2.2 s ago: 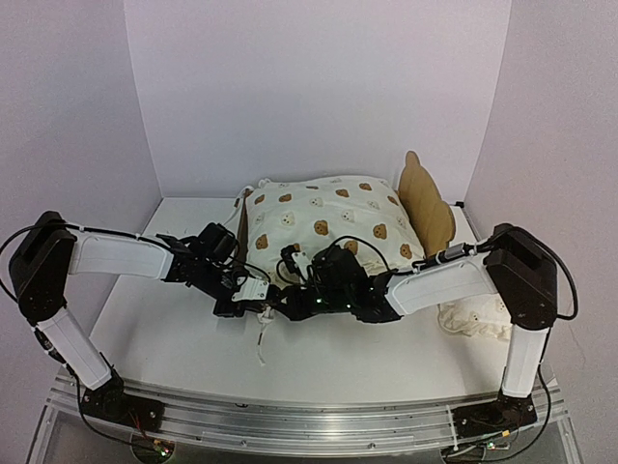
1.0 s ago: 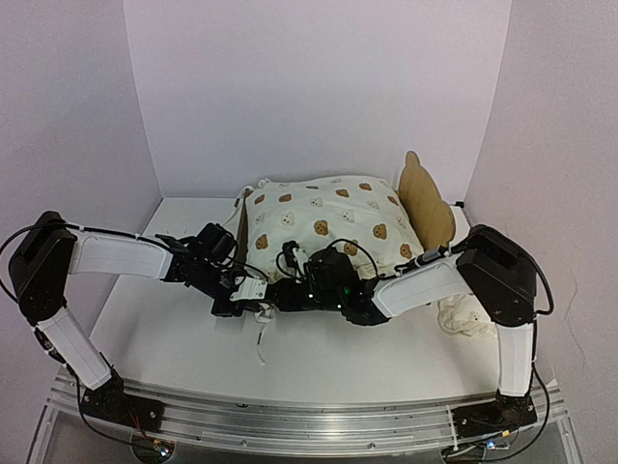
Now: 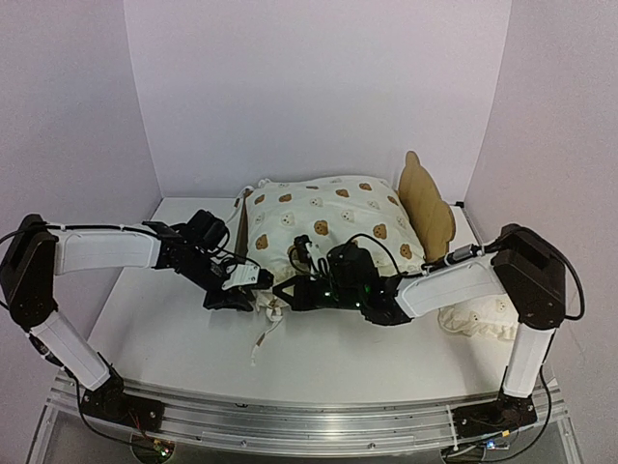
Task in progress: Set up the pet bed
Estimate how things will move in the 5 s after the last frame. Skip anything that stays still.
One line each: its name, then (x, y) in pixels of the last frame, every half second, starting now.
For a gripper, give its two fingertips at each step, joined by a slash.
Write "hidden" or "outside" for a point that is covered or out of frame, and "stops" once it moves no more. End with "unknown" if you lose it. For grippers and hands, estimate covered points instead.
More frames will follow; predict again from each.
wooden pet bed frame: (343, 240) (343, 240) (343, 240) (343, 240) (343, 240) (342, 240) (326, 239) (317, 239) stops
large bear-print cushion with ties: (330, 234) (330, 234) (330, 234) (330, 234) (330, 234) (329, 234) (317, 232) (310, 231) stops
robot's left gripper: (253, 300)/(251, 310) (265, 277)/(264, 289) (268, 276)/(270, 289) (269, 279)/(269, 280) (268, 280)/(268, 280) (264, 276)/(264, 277) (214, 233)/(214, 233) (193, 227)/(193, 227) (188, 280)/(188, 281) (188, 311)/(178, 341) (270, 241)/(271, 274)
robot's right gripper: (275, 290)/(275, 290) (272, 275)/(272, 275) (269, 265)/(269, 265) (268, 270)/(276, 269) (251, 336)/(275, 329) (267, 326)/(268, 326) (274, 331)/(274, 331) (281, 330)/(281, 330) (258, 337)/(261, 336) (264, 312)/(282, 303) (375, 285)/(391, 284)

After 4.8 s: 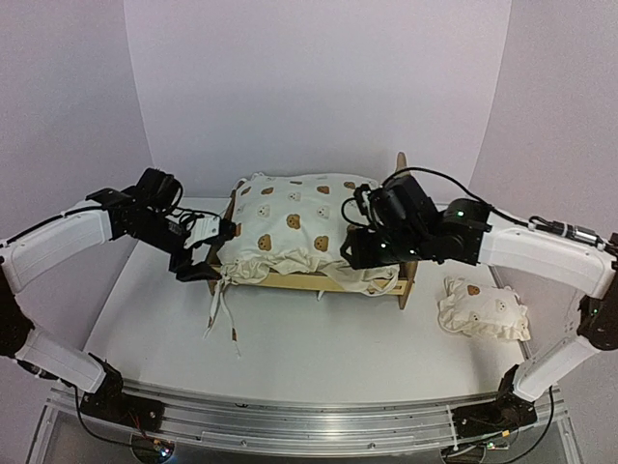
large bear-print cushion with ties: (310, 232) (310, 232) (310, 232) (308, 230) (302, 225) (297, 223) stops
robot's left gripper: (222, 246)/(221, 279) (337, 266)/(337, 299) (359, 270)/(360, 280) (358, 266)/(358, 266) (340, 216)/(340, 216) (330, 207)/(330, 207) (327, 201)/(327, 201) (324, 202)/(324, 202) stops
robot's right gripper: (341, 253)/(358, 251) (398, 307)/(413, 308) (403, 299)/(417, 301) (393, 301)/(408, 300) (379, 273)/(393, 269) (366, 257)/(376, 256) (364, 251)/(364, 251) (377, 236)/(377, 236) (360, 227)/(360, 227) (351, 229)/(351, 229) (349, 218)/(349, 218)

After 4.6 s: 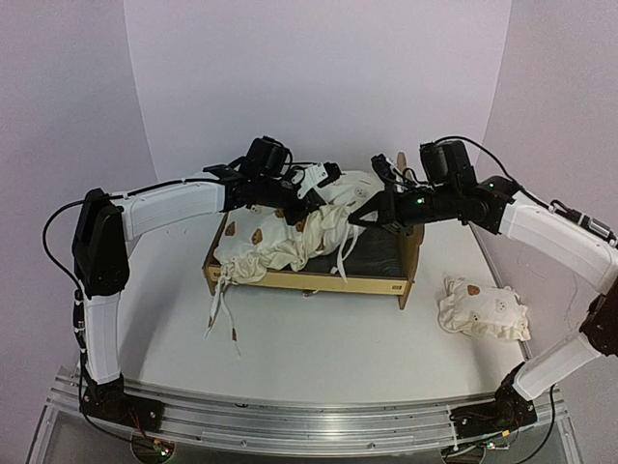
large bear-print cushion with ties: (294, 222) (295, 224) (301, 229) (304, 231) (305, 232) (306, 232) (306, 232) (307, 233) stops
robot's left gripper: (322, 206)/(322, 206) (321, 209)/(321, 209) (320, 232)/(320, 232) (355, 254)/(355, 255) (337, 252)/(337, 277) (281, 251)/(281, 272) (266, 257)/(268, 271) (263, 258)/(263, 258) (244, 247)/(244, 247) (251, 252)/(248, 276) (290, 262)/(288, 285)
robot's right gripper: (350, 220)/(350, 220) (350, 239)/(350, 239) (353, 280)/(365, 283) (376, 266)/(390, 267) (355, 285)/(370, 282) (348, 313)/(365, 308) (341, 278)/(362, 277) (373, 270)/(373, 270) (380, 271)/(380, 271) (369, 278)/(382, 279) (357, 288)/(369, 287)

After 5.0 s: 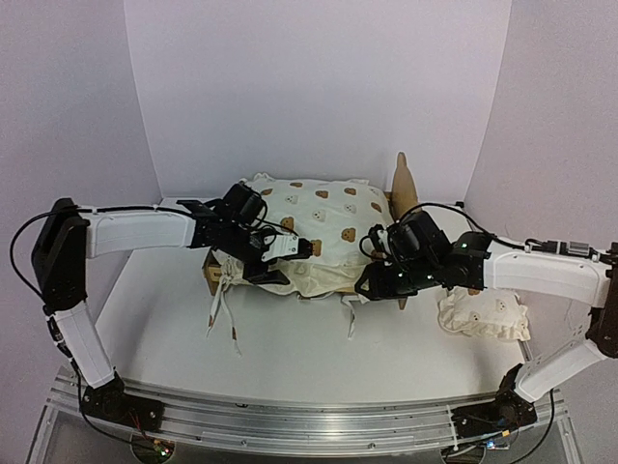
wooden pet bed frame: (317, 240) (317, 240) (317, 240) (317, 240) (317, 240) (317, 240) (315, 240) (314, 235) (309, 231) (300, 231) (290, 234)
large bear-print cushion with ties: (309, 237) (308, 237) (307, 238) (307, 236) (307, 237) (306, 238) (305, 239) (306, 232) (302, 227) (294, 229) (284, 236)
robot's left gripper: (289, 260)/(287, 284) (291, 270)/(291, 283) (291, 277)/(291, 282) (305, 249)/(305, 249) (290, 271)/(291, 281) (288, 274)/(288, 289) (288, 292)/(288, 295) (293, 280)/(293, 282) (294, 275)/(294, 277) (284, 274)/(284, 276) (260, 284)/(260, 287)
robot's right gripper: (357, 288)/(370, 287) (349, 295)/(361, 294) (335, 298)/(347, 297) (345, 301)/(358, 304) (329, 307)/(344, 311) (324, 305)/(340, 308) (326, 306)/(341, 309) (334, 291)/(352, 295) (344, 281)/(362, 285) (356, 290)/(356, 290) (353, 321)/(353, 321)

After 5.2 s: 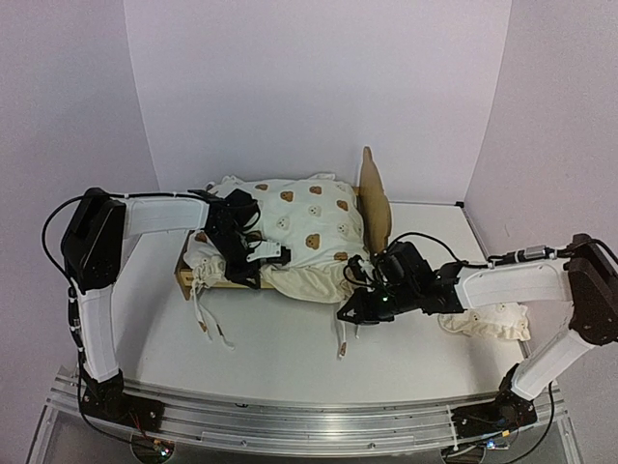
robot's left gripper: (258, 276)/(257, 288) (253, 219)/(262, 252) (299, 326)/(308, 349) (324, 332)/(333, 351) (327, 334)/(338, 349) (329, 331)/(339, 343) (331, 335)/(331, 335) (324, 328)/(324, 328) (321, 328)/(321, 328) (320, 329)/(320, 329) (318, 318)/(318, 319)
robot's right gripper: (339, 316)/(339, 316) (339, 314)/(339, 314) (337, 307)/(337, 307) (337, 302)/(337, 302) (338, 302)/(338, 302) (336, 303)/(336, 303) (344, 310)/(355, 314) (345, 325)/(361, 326) (369, 345)/(369, 345) (349, 337)/(349, 337) (335, 341)/(351, 338)

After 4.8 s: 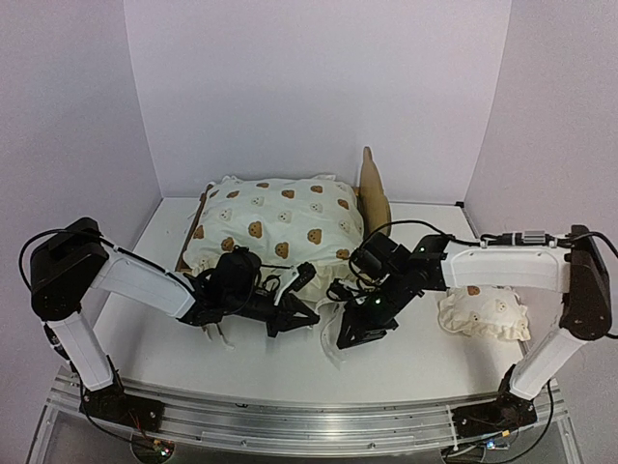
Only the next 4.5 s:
robot's left gripper: (318, 319)/(318, 319) (324, 326)/(324, 326) (324, 329)/(326, 343) (318, 333)/(316, 357) (300, 314)/(308, 334) (290, 309)/(300, 327) (313, 299)/(311, 327) (326, 308)/(325, 322) (326, 304)/(327, 304) (324, 299)/(325, 299)
robot's right gripper: (339, 346)/(345, 345) (325, 320)/(342, 322) (325, 322)/(325, 322) (359, 346)/(377, 345) (328, 366)/(345, 358) (331, 376)/(331, 376) (328, 330)/(328, 330) (327, 323)/(327, 323) (347, 305)/(354, 307) (350, 289)/(358, 291)

